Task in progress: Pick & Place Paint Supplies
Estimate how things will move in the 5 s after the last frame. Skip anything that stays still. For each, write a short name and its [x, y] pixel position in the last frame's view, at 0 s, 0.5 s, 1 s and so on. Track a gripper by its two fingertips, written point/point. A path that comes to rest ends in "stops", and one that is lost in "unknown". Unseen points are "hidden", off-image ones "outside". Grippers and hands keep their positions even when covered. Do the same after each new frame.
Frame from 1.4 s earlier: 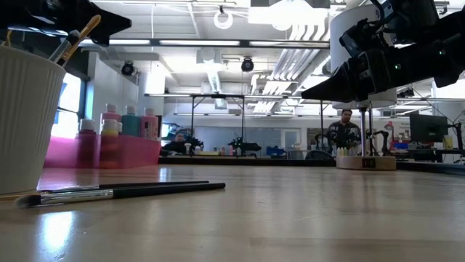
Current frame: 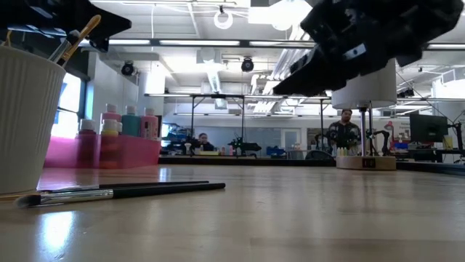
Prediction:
thick black paintbrush: [120, 194] [120, 194] [120, 194] [120, 194] [120, 194] [120, 194] [118, 193] [162, 173] [193, 170] [211, 170] [210, 172]
thin black paintbrush: [102, 188] [102, 188] [102, 188] [102, 188] [102, 188] [102, 188] [102, 188] [142, 179] [177, 175] [199, 173] [201, 174]
robot's left gripper: [132, 23]/[131, 23] [132, 24]/[132, 23] [132, 24]/[132, 24] [133, 25]/[132, 24] [134, 26]/[133, 26] [133, 26]/[133, 26] [133, 26]/[133, 25] [133, 26]/[133, 26] [132, 34]/[131, 34] stops
robot's right gripper: [273, 92]/[273, 92] [224, 112]/[224, 112] [186, 126]/[186, 126] [179, 119]/[179, 119] [173, 140]/[166, 140] [187, 187]/[175, 179] [190, 197]/[186, 190] [200, 190]/[200, 189] [237, 187]/[237, 186] [240, 189]/[240, 187] [241, 166]/[242, 162]

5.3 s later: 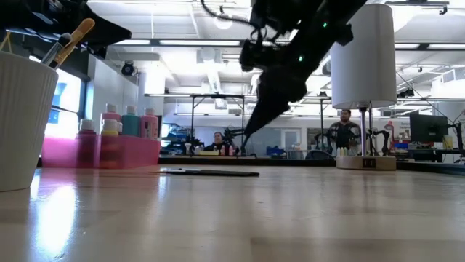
robot's left gripper: [132, 35]/[131, 34] [131, 41]/[130, 40] [128, 49]/[128, 49] [128, 49]/[127, 48] [128, 49]/[128, 48] [128, 49]/[128, 48] [128, 49]/[128, 49] [128, 49]/[128, 49] [128, 49]/[128, 49] [128, 49]/[128, 49] [131, 52]/[130, 51]
robot's right gripper: [245, 132]/[246, 131] [249, 131]/[249, 131] [215, 95]/[215, 97] [199, 91]/[200, 93] [197, 117]/[198, 119] [206, 138]/[207, 139] [230, 164]/[231, 165] [235, 170]/[236, 170] [244, 173]/[246, 172] stops

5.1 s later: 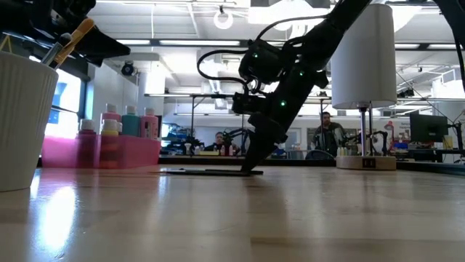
thick black paintbrush: [214, 171] [214, 171] [214, 171] [216, 171] [219, 171] [221, 171] [223, 170] stops
robot's left gripper: [131, 52]/[130, 51] [131, 52]/[130, 51] [131, 52]/[130, 51] [131, 52]/[130, 52] [133, 60]/[132, 60] [143, 77]/[143, 77] [155, 94]/[155, 94] [174, 117]/[174, 117] [186, 145]/[186, 145] [194, 161]/[192, 161] [191, 169]/[189, 169]
robot's right gripper: [246, 174]/[247, 173] [247, 174]/[247, 173] [243, 172]/[244, 172] [242, 148]/[242, 147] [271, 145]/[270, 145] [252, 117]/[252, 117] [257, 87]/[257, 87] [259, 88]/[259, 88] [261, 94]/[261, 94] [264, 102]/[264, 102] [264, 102]/[264, 102]

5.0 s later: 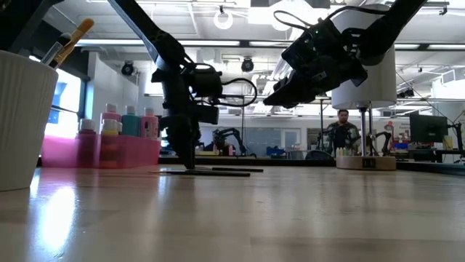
thick black paintbrush: [227, 170] [226, 170] [227, 169] [228, 169] [232, 162] [240, 152] [238, 150] [224, 149] [230, 148] [246, 135] [252, 130]
robot's left gripper: [191, 169]/[189, 169] [190, 171]/[188, 170] [188, 173]/[187, 173] [188, 175]/[188, 175] [195, 166]/[195, 166] [201, 152]/[201, 152] [205, 148]/[205, 148] [199, 143]/[199, 143] [204, 140]/[204, 140] [217, 125]/[217, 125] [225, 120]/[225, 120]
robot's right gripper: [264, 102]/[264, 102] [264, 102]/[264, 102] [264, 102]/[264, 102] [264, 102]/[264, 102] [262, 96]/[262, 96] [278, 83]/[278, 83] [291, 93]/[291, 93] [277, 100]/[277, 100] [286, 125]/[286, 125] [265, 125]/[265, 125] [259, 114]/[261, 128]

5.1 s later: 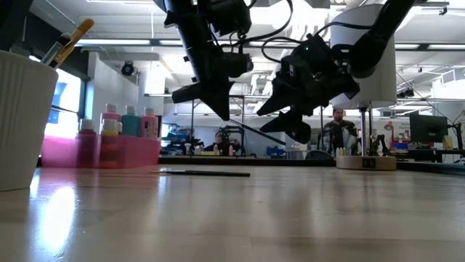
thick black paintbrush: [253, 130] [265, 125] [269, 121] [266, 121] [262, 116] [255, 106] [248, 95] [237, 81] [211, 70] [185, 63] [176, 63]
robot's left gripper: [227, 119]/[227, 119] [235, 115]/[235, 115] [239, 113]/[239, 113] [234, 114]/[234, 115] [207, 110]/[206, 112] [185, 105]/[185, 105] [168, 71]/[168, 71] [161, 52]/[160, 51] [161, 52]/[161, 51] [161, 50]/[157, 44] [163, 42]/[159, 35]
robot's right gripper: [257, 114]/[260, 129] [258, 118]/[260, 131] [261, 127]/[261, 130] [266, 128]/[265, 128] [264, 128]/[264, 128] [254, 113]/[254, 114] [239, 96]/[240, 96] [232, 75]/[232, 76] [206, 77]/[206, 77] [171, 61]/[171, 61] [169, 62]/[169, 63]

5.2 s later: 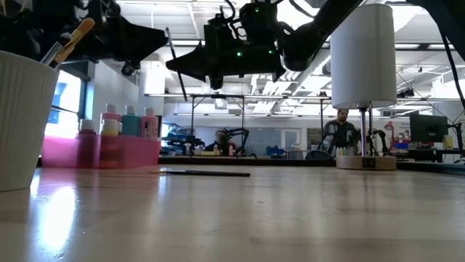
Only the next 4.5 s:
thick black paintbrush: [177, 64] [177, 68] [177, 71] [178, 72] [178, 76] [150, 55] [115, 29] [82, 15] [51, 21] [25, 25]
robot's left gripper: [169, 39]/[165, 33] [179, 46]/[177, 40] [177, 49]/[176, 44] [192, 48]/[192, 45] [192, 49]/[192, 49] [182, 46]/[182, 46] [136, 13]/[136, 12] outside outside outside
robot's right gripper: [169, 62]/[169, 62] [169, 68]/[170, 68] [170, 69]/[170, 69] [170, 70]/[170, 70] [170, 71]/[171, 72] [187, 71]/[192, 77] [231, 109]/[231, 110] [241, 122]/[241, 122] [233, 113]/[233, 113] [232, 110]/[232, 110]

